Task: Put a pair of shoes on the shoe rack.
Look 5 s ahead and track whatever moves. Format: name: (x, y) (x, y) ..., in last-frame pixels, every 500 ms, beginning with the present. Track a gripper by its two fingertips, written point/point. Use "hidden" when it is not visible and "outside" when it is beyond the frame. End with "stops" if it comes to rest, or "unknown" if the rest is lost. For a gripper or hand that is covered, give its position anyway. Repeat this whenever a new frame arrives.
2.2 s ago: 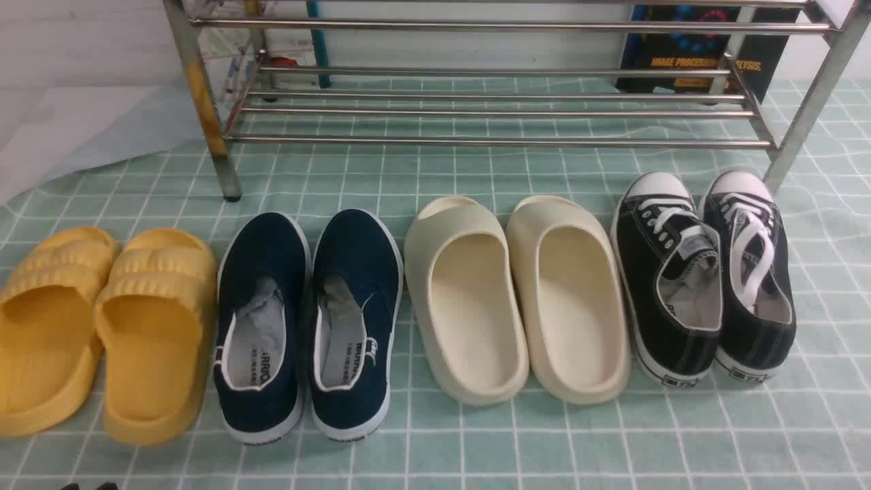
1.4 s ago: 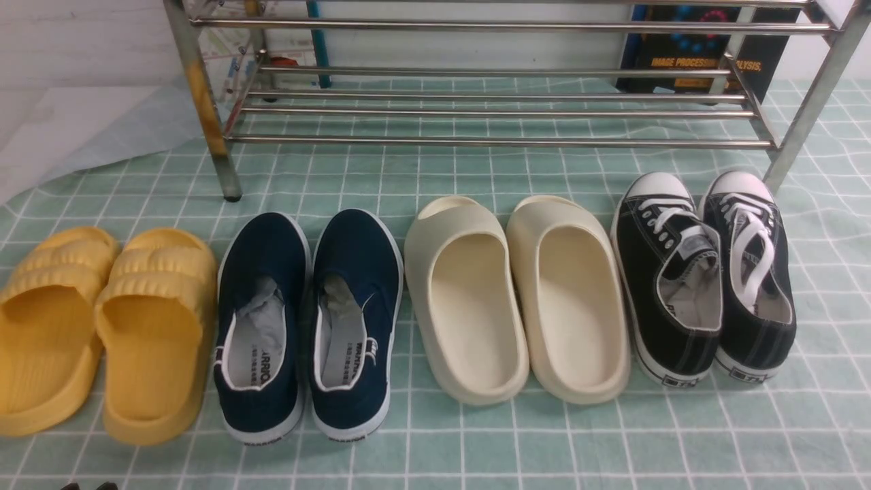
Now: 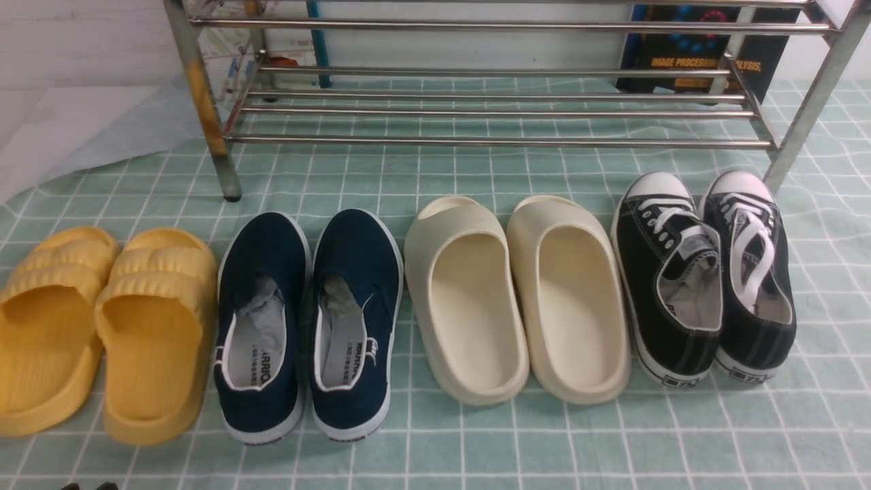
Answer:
black lace-up sneaker: (667, 278) (667, 278) (667, 278) (667, 278) (687, 284) (740, 261) (673, 180) (640, 142) (619, 118) (609, 104) (609, 106)
robot's right gripper: outside outside (669, 296)/(705, 283) (640, 316)/(671, 309) (664, 311)/(665, 311) (720, 283)/(722, 282) (656, 207)/(658, 207) (603, 159)/(605, 159) (598, 133)/(600, 133) (603, 123)/(606, 121) (590, 102)/(609, 97)

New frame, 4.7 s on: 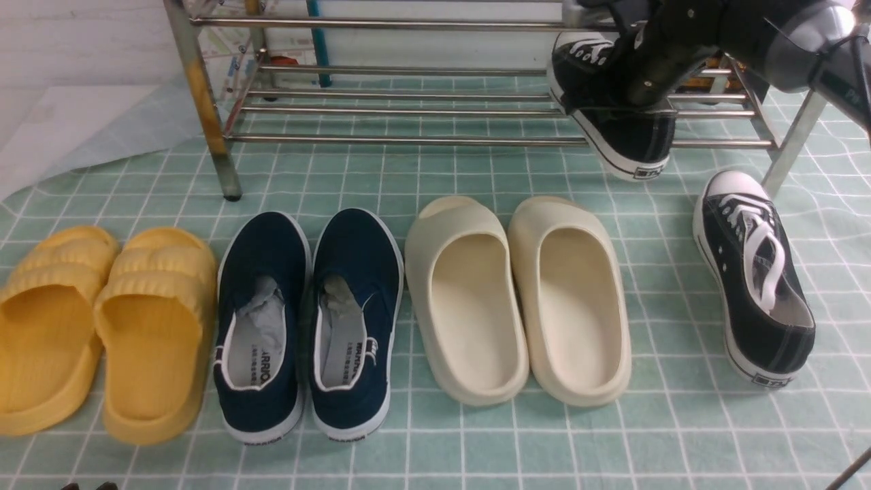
black lace-up sneaker: (755, 278) (755, 278) (755, 278) (755, 278) (755, 278) (755, 278) (755, 278) (758, 278) (771, 262) (743, 204) (715, 146)
robot's right gripper: (601, 114)/(605, 112) (578, 94)/(616, 85) (617, 106)/(651, 99) (689, 153)/(689, 153) (663, 164)/(663, 164) (697, 142)/(698, 142) (741, 247)/(797, 231) (725, 315)/(755, 311) (771, 275)/(777, 273) (753, 174)/(759, 173) (691, 145)/(696, 144)

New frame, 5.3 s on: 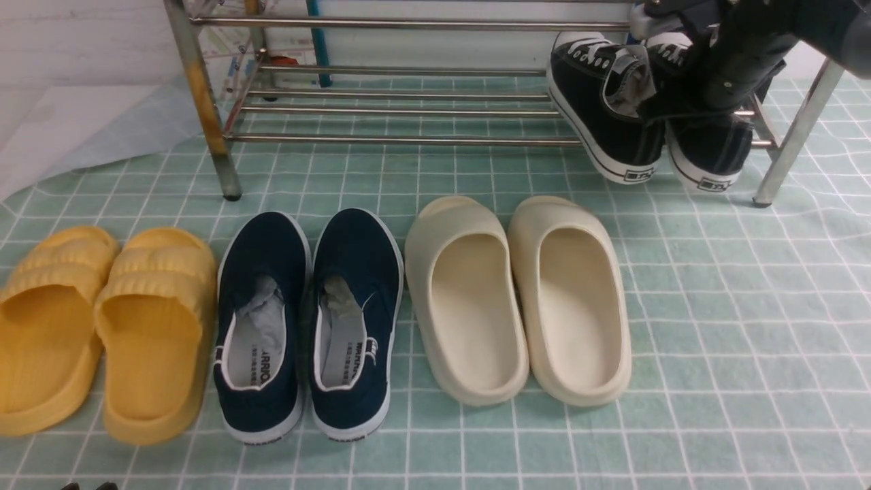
robot's right gripper: (677, 125)/(682, 123) (661, 119)/(666, 117) (649, 109)/(689, 87) (708, 82)/(717, 78) outside outside outside outside outside stops

